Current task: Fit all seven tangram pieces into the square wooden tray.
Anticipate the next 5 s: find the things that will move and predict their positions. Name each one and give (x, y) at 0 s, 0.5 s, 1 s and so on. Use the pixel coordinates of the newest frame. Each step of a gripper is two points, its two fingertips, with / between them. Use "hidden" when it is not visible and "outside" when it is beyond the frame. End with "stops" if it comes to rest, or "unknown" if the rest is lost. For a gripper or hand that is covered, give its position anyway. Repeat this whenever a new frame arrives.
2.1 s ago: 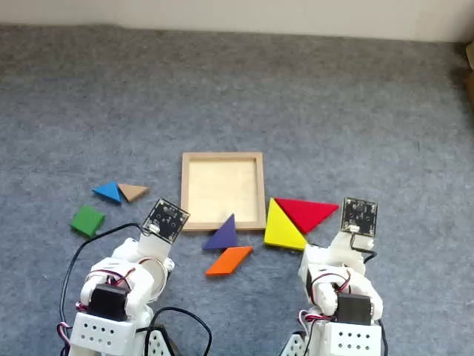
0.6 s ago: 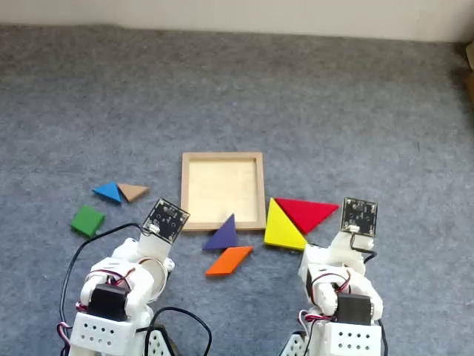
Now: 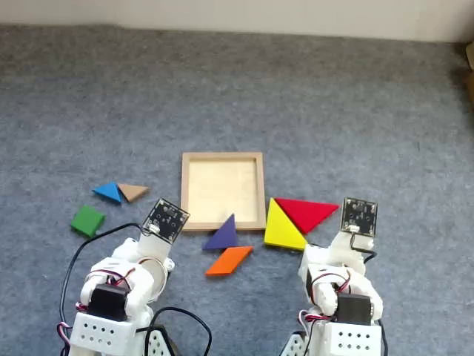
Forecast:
right gripper: (335, 254)/(342, 255) (348, 257)/(355, 259) (364, 240)/(372, 243) (344, 200)/(353, 200) (295, 209)/(304, 206) (270, 225)/(290, 216) (266, 233)/(295, 220) (269, 232)/(297, 220) (268, 233)/(295, 221) stops

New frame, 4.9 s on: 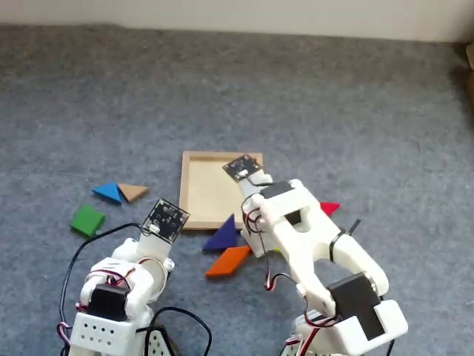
yellow large triangle: (282, 231) (288, 229) hidden (238, 162) hidden hidden hidden (247, 191) stops
right gripper: (267, 234)/(291, 222) (271, 225)/(295, 215) (256, 193)/(281, 184) (228, 167)/(254, 162) (230, 177)/(255, 172) (232, 186)/(256, 181) (248, 187)/(273, 181) (268, 186)/(295, 179) (292, 197)/(314, 182) (308, 212)/(323, 187) (308, 220)/(320, 192)

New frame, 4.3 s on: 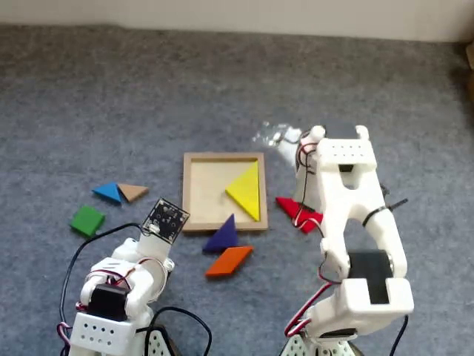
red large triangle: (308, 211) (308, 211) (308, 211) (308, 211) (308, 211) (308, 211) (307, 202) (306, 203) (303, 201) (298, 197) hidden
right gripper: (308, 209)/(324, 185) (308, 217)/(321, 190) (308, 225)/(318, 195) (308, 233)/(315, 200) (308, 233)/(314, 200) (308, 232)/(314, 200) (307, 224)/(313, 191) (307, 223)/(313, 192) (304, 220)/(309, 189) (280, 203)/(285, 173) (240, 186)/(245, 156)

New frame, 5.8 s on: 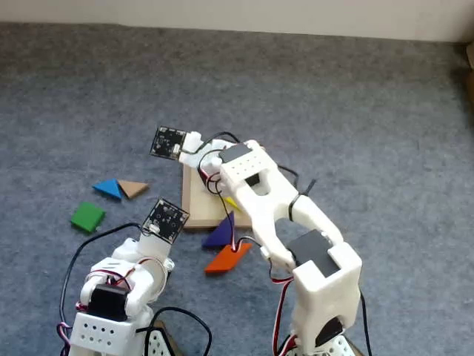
red large triangle: hidden hidden hidden (213, 170) (213, 170) (215, 174) (217, 177) (216, 172) (213, 165) (211, 158) (214, 158)
right gripper: (218, 187)/(228, 157) (221, 190)/(233, 160) (224, 193)/(238, 163) (231, 200)/(246, 169) (236, 202)/(252, 174) (239, 209)/(257, 180) (232, 197)/(253, 171) (222, 185)/(245, 161) (215, 184)/(237, 158) (208, 182)/(230, 156) (211, 179)/(231, 155)

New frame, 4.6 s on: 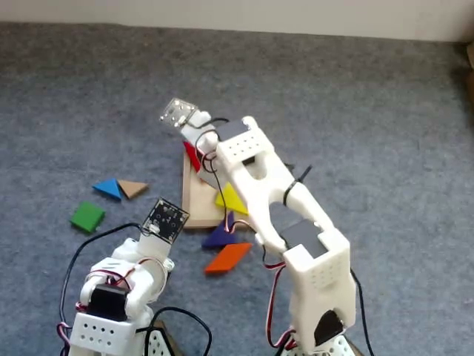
yellow large triangle: (241, 200) (245, 197) (249, 195) stops
red large triangle: (210, 156) (214, 158) (218, 160) (220, 161) (222, 165) (225, 168) (227, 168) (231, 168) stops
right gripper: (207, 182)/(228, 155) (212, 179)/(232, 154) (217, 176)/(236, 154) (215, 172)/(236, 152) (217, 176)/(236, 156) (217, 176)/(234, 156) (214, 173)/(231, 155) (218, 169)/(234, 153) (227, 163)/(243, 149) (241, 167)/(256, 154) (266, 186)/(280, 175)

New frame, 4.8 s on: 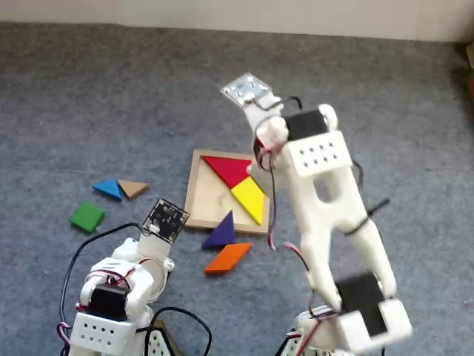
green square: (87, 217) (87, 217) (87, 217) (87, 217) hidden hidden (87, 217) (87, 217) (91, 211) (127, 202) (195, 194)
left gripper: (152, 256)/(158, 259) (148, 254)/(155, 256) (145, 252)/(152, 254) (108, 233)/(124, 240) (73, 212)/(115, 230) (77, 213)/(126, 226) (68, 215)/(116, 222) (68, 212)/(110, 219) (78, 203)/(111, 214) (115, 192)/(144, 207) (184, 184)/(209, 202)
right gripper: (256, 176)/(272, 162) (279, 202)/(293, 193) (303, 228)/(314, 223) (313, 237)/(322, 234) (326, 240)/(334, 239) (322, 244)/(330, 244) stops

